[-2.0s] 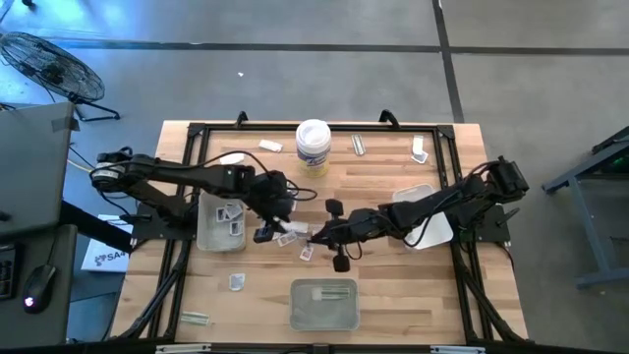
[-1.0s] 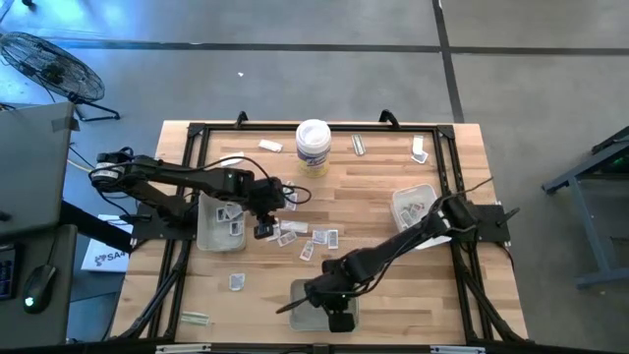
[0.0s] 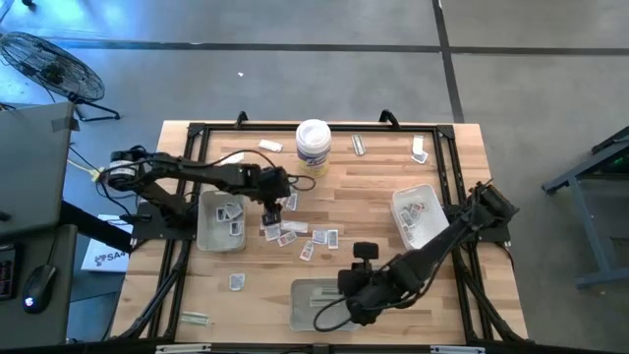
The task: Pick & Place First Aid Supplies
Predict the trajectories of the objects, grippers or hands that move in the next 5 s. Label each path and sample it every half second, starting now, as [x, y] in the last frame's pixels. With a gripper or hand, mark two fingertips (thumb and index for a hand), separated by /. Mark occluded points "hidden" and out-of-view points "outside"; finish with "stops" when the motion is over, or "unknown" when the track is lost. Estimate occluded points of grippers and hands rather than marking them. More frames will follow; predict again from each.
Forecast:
wrapped gauze roll: hidden [288, 192] [289, 191] [292, 197] [293, 199] [293, 199] [294, 199] [300, 207] [306, 253] [317, 297] [316, 300]
robot's left gripper: [281, 195]/[283, 206] [277, 193]/[280, 203] [277, 196]/[278, 199] [277, 196]/[277, 197] [278, 193]/[282, 198] [279, 196]/[285, 202] [282, 200]/[284, 202] [291, 199]/[291, 200] [298, 240]/[298, 240] [309, 284]/[309, 284] [319, 288]/[319, 290]
robot's right gripper: [348, 283]/[348, 276] [347, 284]/[348, 277] [344, 281]/[345, 275] [343, 282]/[344, 275] [342, 280]/[343, 274] [341, 280]/[342, 274] [340, 279]/[342, 273] [341, 280]/[343, 274] [356, 265]/[357, 260] [357, 260]/[357, 257] [362, 271]/[362, 270]

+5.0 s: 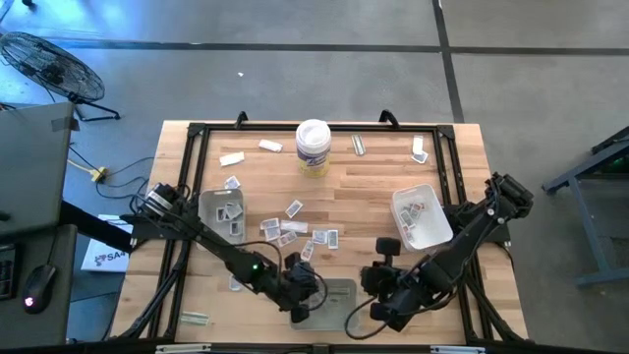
wrapped gauze roll: [195, 319] [195, 319] [195, 319] hidden hidden hidden hidden hidden hidden hidden [308, 292]
robot's left gripper: [319, 288]/[319, 290] [315, 288]/[314, 298] [246, 310]/[245, 319] [205, 327]/[211, 333] [210, 320]/[217, 324] [205, 316]/[212, 320] [205, 317]/[213, 320] [207, 318]/[210, 320] [214, 314]/[214, 315] [261, 314]/[261, 314] [298, 301]/[298, 301]
robot's right gripper: [362, 271]/[362, 270] [360, 267]/[360, 267] [351, 255]/[351, 255] [344, 255]/[344, 255] [348, 264]/[348, 263] [349, 264]/[349, 264] [349, 264]/[349, 264] [349, 264]/[349, 264] [348, 264]/[349, 264] [349, 264]/[349, 263] [356, 265]/[356, 265]

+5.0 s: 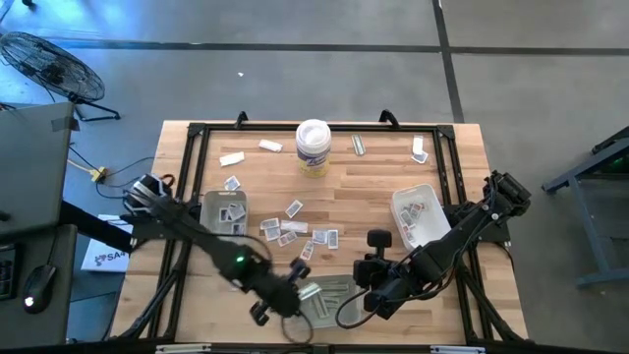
wrapped gauze roll: [308, 292] hidden [311, 307] stops
robot's left gripper: [298, 301]/[298, 301] [305, 304]/[303, 305] [299, 288]/[295, 291] [290, 273]/[290, 273] [284, 253]/[284, 253] [278, 246]/[278, 246] [277, 245]/[277, 245] [276, 244]/[276, 244] [275, 245]/[275, 245] [276, 245]/[276, 245] [271, 236]/[271, 236]
robot's right gripper: [356, 265]/[356, 265] [348, 255]/[348, 254] [337, 251]/[337, 250] [328, 242]/[329, 238] [321, 232]/[322, 228] [320, 233]/[320, 230] [318, 230]/[318, 230] [322, 227]/[322, 226] stops

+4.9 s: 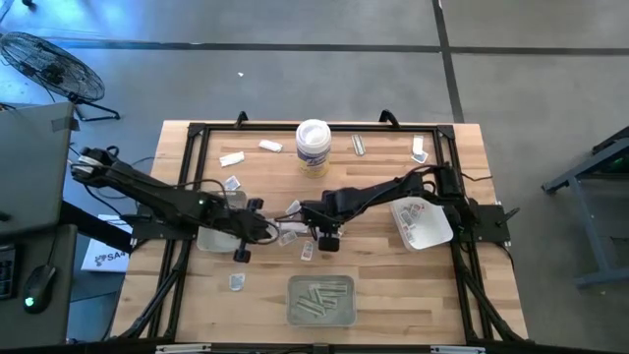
small white and blue packet: hidden [302, 229] [296, 230] [291, 231] [291, 229] [289, 227] hidden hidden hidden hidden hidden
robot's left gripper: [272, 237]/[272, 237] [274, 226]/[274, 228] [284, 208]/[286, 220] [296, 212]/[298, 224] [296, 210]/[299, 222] [299, 212]/[300, 216] [281, 205]/[281, 205] [228, 207]/[228, 207] [232, 208]/[232, 208] [234, 208]/[235, 210] [228, 212]/[232, 218]
robot's right gripper: [325, 229]/[325, 228] [322, 222]/[322, 222] [306, 213]/[306, 213] [303, 211]/[303, 211] [305, 207]/[305, 207] [304, 207]/[304, 207] [304, 205]/[305, 200] [302, 207]/[304, 200] [301, 209]/[303, 202] [300, 214]/[301, 207] [307, 211]/[309, 204]

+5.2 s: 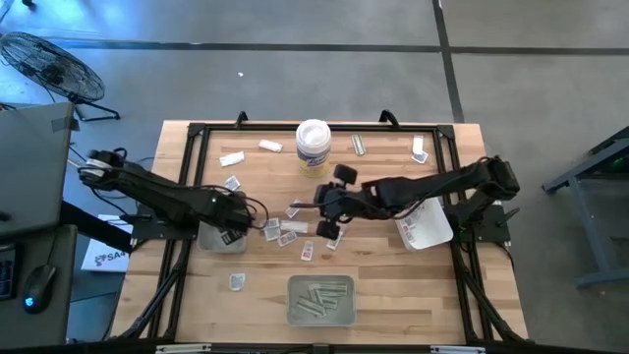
human hand: outside outside outside outside [405, 350]/[407, 336] [402, 348]/[404, 333] [398, 348]/[400, 333] [395, 347]/[397, 333] [393, 347]/[395, 333] [391, 348]/[393, 335] outside
robot's left gripper: [225, 211]/[228, 218] [222, 196]/[226, 203] [222, 187]/[227, 193] [222, 192]/[227, 198] [230, 187]/[235, 193] [238, 185]/[242, 191] stops
robot's right gripper: [315, 203]/[317, 196] [349, 178]/[352, 172] [366, 153]/[368, 148] [364, 161]/[365, 158] [361, 158]/[364, 151] [360, 158]/[362, 151] [355, 156]/[357, 150] [347, 153]/[350, 147] [349, 154]/[352, 147] [353, 150]/[354, 149] [355, 154]/[355, 154]

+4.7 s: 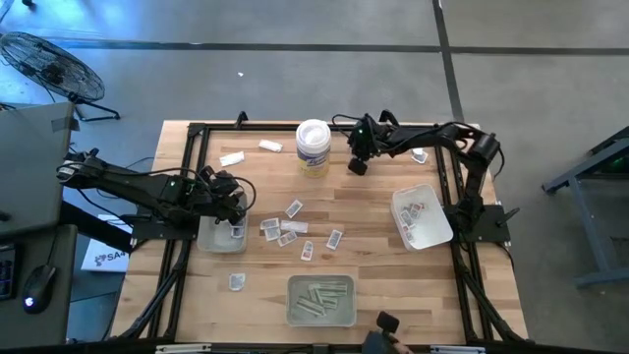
wrapped gauze roll: hidden [345, 165] [336, 230] [323, 291] hidden hidden [324, 308] stops
small white and blue packet: [294, 208] [294, 208] [294, 208] [294, 208] [294, 208] [294, 208] [294, 208] [295, 209] [295, 209] [291, 209] [268, 207]
robot's left gripper: [239, 185]/[243, 191] [239, 183]/[243, 189] [241, 185]/[245, 191] [249, 192]/[253, 198] [257, 197]/[260, 204] [269, 203]/[271, 210] [293, 200]/[295, 206] [295, 207]/[298, 214] [294, 209]/[297, 215] stops
robot's right gripper: [355, 150]/[355, 150] [353, 167]/[353, 167] [333, 240]/[333, 240] [326, 308]/[326, 308] [325, 310]/[324, 310] [335, 304]/[332, 296] [346, 262]/[345, 256] [345, 257]/[344, 251] stops

